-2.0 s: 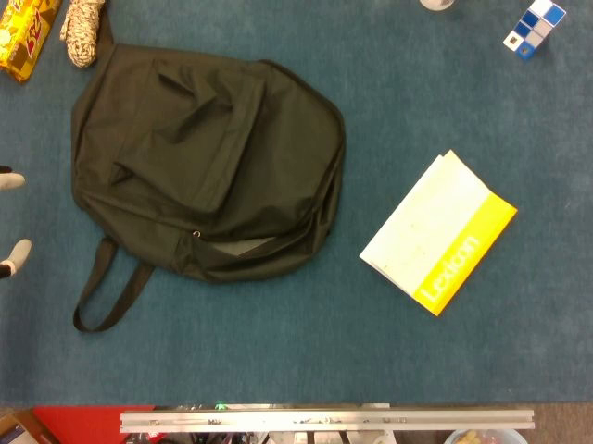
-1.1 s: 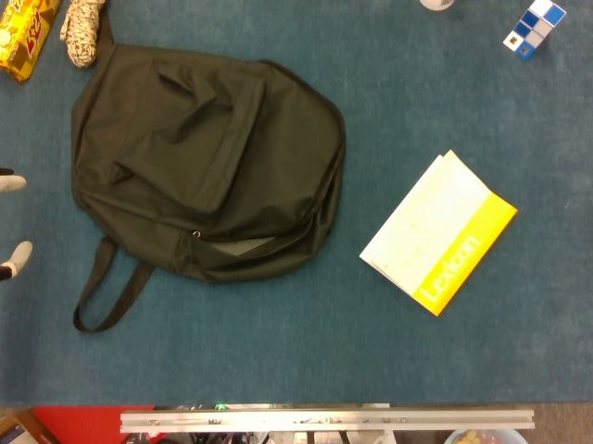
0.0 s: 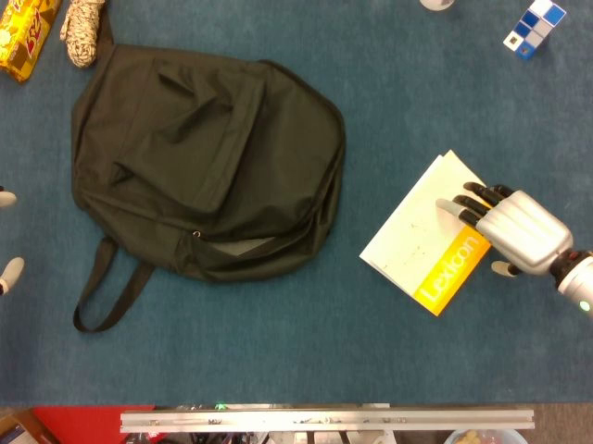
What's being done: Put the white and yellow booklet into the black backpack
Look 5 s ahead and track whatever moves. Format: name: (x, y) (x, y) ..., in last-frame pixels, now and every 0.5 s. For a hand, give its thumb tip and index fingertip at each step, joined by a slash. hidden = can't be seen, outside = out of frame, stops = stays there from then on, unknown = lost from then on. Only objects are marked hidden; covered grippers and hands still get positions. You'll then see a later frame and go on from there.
white and yellow booklet: (438, 233) (438, 233) (435, 231) (435, 231) (422, 225) (393, 205) (367, 200) (369, 190) (413, 152) (496, 117) (532, 105)
left robot hand: (20, 260)/(15, 199) (19, 260)/(12, 200) (14, 263)/(7, 202) (12, 263)/(5, 203) (10, 264)/(2, 202) (7, 264)/(0, 203) (5, 265)/(0, 203) (2, 265)/(0, 203) (27, 249)/(27, 187) (135, 240)/(159, 188) (203, 232)/(238, 173)
right robot hand: (493, 265)/(437, 202) (485, 254)/(430, 191) (482, 251)/(425, 189) (480, 250)/(424, 191) (469, 240)/(418, 184) (439, 216)/(399, 176) (404, 199)/(382, 180) (401, 188)/(390, 174) (452, 166)/(443, 151) (535, 143)/(528, 127) (573, 139)/(570, 121)

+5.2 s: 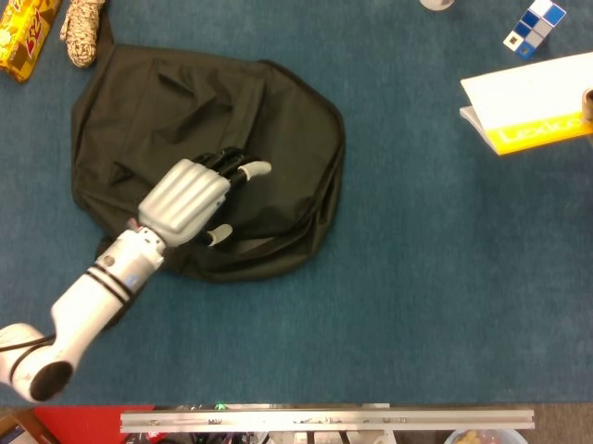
white and yellow booklet: (547, 100) (556, 92) (558, 95) (553, 99) (506, 125) (425, 150) (360, 161) (325, 162) (308, 165) (305, 172) (309, 176)
black backpack: (208, 162) (208, 162) (210, 163) (220, 168) (250, 169) (275, 170) stops
left robot hand: (230, 228)/(270, 167) (257, 232)/(298, 166) (271, 227)/(302, 166) (277, 187)/(280, 169) (292, 166)/(286, 151) (304, 157)/(294, 145) (299, 151)/(286, 141) (293, 151)/(280, 139) (289, 149)/(275, 136) (284, 146)/(270, 133) (275, 143)/(260, 128)
right robot hand: (588, 137)/(587, 118) (587, 137)/(587, 119) (587, 139)/(589, 122) (583, 145)/(585, 128) (538, 166)/(536, 149) (457, 184)/(448, 168) (381, 192)/(371, 176) (340, 194)/(328, 178) (322, 199)/(311, 183) (322, 206)/(301, 172) (338, 209)/(299, 148)

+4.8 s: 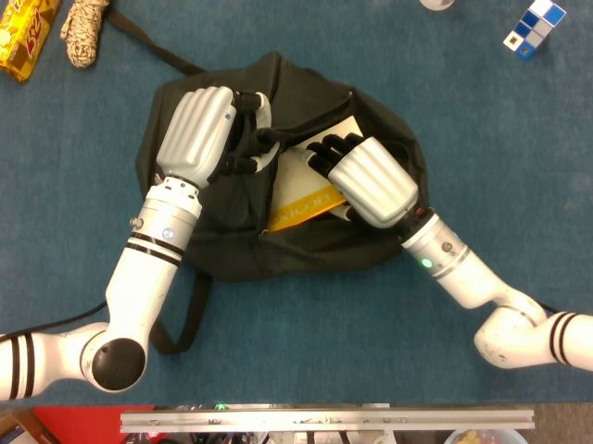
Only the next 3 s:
white and yellow booklet: (307, 175) (311, 178) (319, 187) hidden hidden hidden hidden
left robot hand: (278, 143)/(264, 130) (270, 142)/(255, 127) (265, 158)/(258, 144) (296, 217)/(308, 136) (221, 190)/(237, 109) (106, 192)/(110, 129) (46, 237)/(45, 184)
right robot hand: (329, 209)/(292, 150) (351, 208)/(309, 146) (417, 203)/(382, 149) (507, 179)/(485, 118) (545, 174)/(531, 116) outside outside

